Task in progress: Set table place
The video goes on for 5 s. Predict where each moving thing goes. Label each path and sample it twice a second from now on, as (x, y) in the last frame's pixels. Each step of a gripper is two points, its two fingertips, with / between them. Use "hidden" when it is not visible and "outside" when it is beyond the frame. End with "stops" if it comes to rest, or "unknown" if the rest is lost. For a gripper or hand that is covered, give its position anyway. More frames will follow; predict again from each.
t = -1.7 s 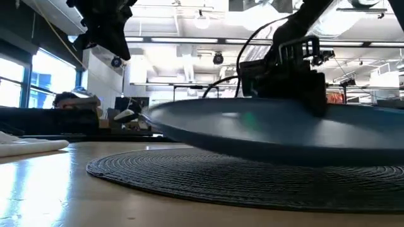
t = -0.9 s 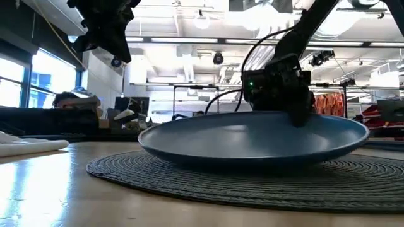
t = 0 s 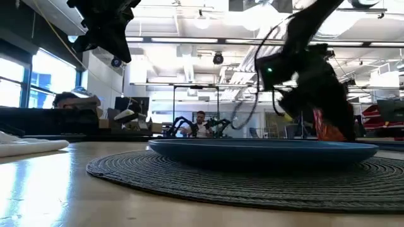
blue plate: (263, 154) (219, 154) (205, 153) stops
round dark woven placemat: (265, 177) (214, 179) (200, 176) stops
left gripper: (127, 62)/(131, 61) (127, 62)/(131, 61) (126, 61)/(130, 59) (123, 58)/(126, 55) (120, 59)/(124, 57) (117, 63)/(121, 61) (114, 66)/(119, 64) (114, 66)/(119, 64) (114, 65)/(118, 64) (109, 50)/(113, 48) (76, 17)/(83, 16)
right gripper: (348, 143)/(353, 141) (331, 155)/(336, 153) (331, 121)/(336, 119) (390, 98)/(390, 95) (403, 106)/(403, 103) (403, 121)/(403, 118) (403, 136)/(403, 132) (403, 145)/(403, 144) (403, 143)/(403, 141) (346, 104)/(348, 103) (213, 43)/(217, 44)

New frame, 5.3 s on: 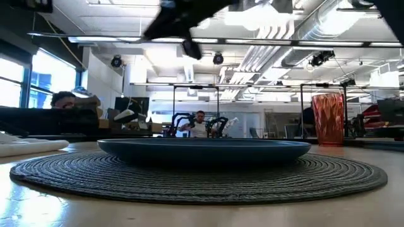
metal fork: (88, 37) (39, 89) (25, 128) (20, 132) (26, 140) (28, 143) stops
left gripper: (38, 0)/(50, 0) (27, 0)/(44, 0) (25, 0)/(44, 0) (25, 1)/(43, 0) (23, 2)/(42, 0) (17, 37)/(31, 33) (7, 94)/(14, 87) (0, 140)/(0, 134) (0, 147)/(0, 144) stops
right gripper: (143, 36)/(146, 39) (72, 80)/(75, 84) (48, 120)/(52, 125) (45, 113)/(51, 122) (67, 92)/(78, 106) (113, 66)/(126, 80) (177, 37)/(187, 46) (229, 13)/(235, 18) (229, 12)/(235, 16) stops

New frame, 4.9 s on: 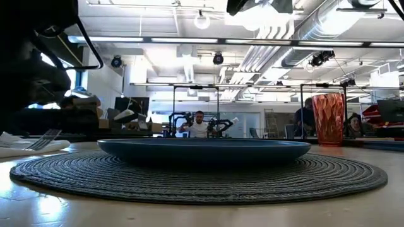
blue plate: (204, 153) (204, 153) (204, 153) (204, 153) (215, 153) stops
round dark woven placemat: (199, 175) (199, 175) (199, 175) (199, 175) (214, 176) (218, 177) stops
metal fork: (33, 144) (16, 137) (15, 137) (58, 141) (81, 142) (87, 141) stops
white cloth napkin: (28, 146) (29, 147) (32, 147) (41, 149) (48, 151) stops
left gripper: (0, 149)/(0, 147) (0, 148)/(0, 146) (0, 147)/(0, 144) (20, 149)/(29, 147) (42, 150)/(54, 148) (57, 140)/(80, 137) (91, 112)/(106, 93) (125, 66)/(135, 46) (134, 54)/(142, 34) (136, 51)/(142, 30) (138, 50)/(143, 29)
right gripper: (227, 11)/(232, 16) (227, 11)/(232, 16) (227, 11)/(232, 16) (235, 4)/(239, 8) outside outside (367, 28)/(375, 25) outside outside outside outside

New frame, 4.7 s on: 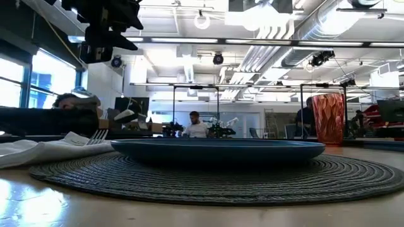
metal table knife: hidden hidden hidden hidden (376, 146) (350, 149) (333, 147) (336, 161) stops
right gripper: outside outside outside outside (403, 145)/(403, 145) (330, 144)/(338, 144) (312, 139)/(322, 139) (320, 144)/(338, 145) (403, 107)/(403, 110) outside outside

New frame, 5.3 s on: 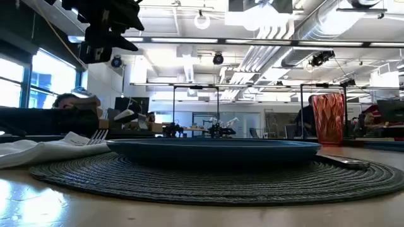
metal spoon: hidden hidden hidden hidden hidden hidden hidden hidden (338, 136) (328, 144) (326, 151)
right gripper: outside outside outside outside outside outside outside (389, 128)/(390, 129) (326, 136)/(332, 136) (321, 145)/(327, 146) (307, 127)/(323, 132)

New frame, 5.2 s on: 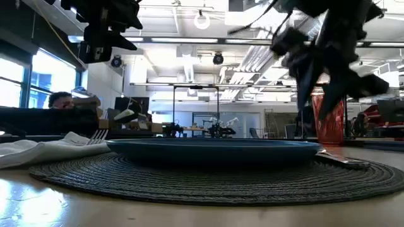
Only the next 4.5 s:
red translucent tumbler: (329, 119) (329, 119) (329, 119) (303, 105) (277, 90) (264, 94) (262, 105) (261, 109) (261, 111) (261, 113)
right gripper: (299, 112)/(321, 120) (291, 55)/(300, 57) (302, 86)/(318, 86) (284, 79)/(297, 77) (267, 71)/(275, 68) (256, 78)/(262, 74) (253, 89)/(257, 85) (249, 86)/(254, 85) (243, 77)/(250, 78) (238, 67)/(246, 71)

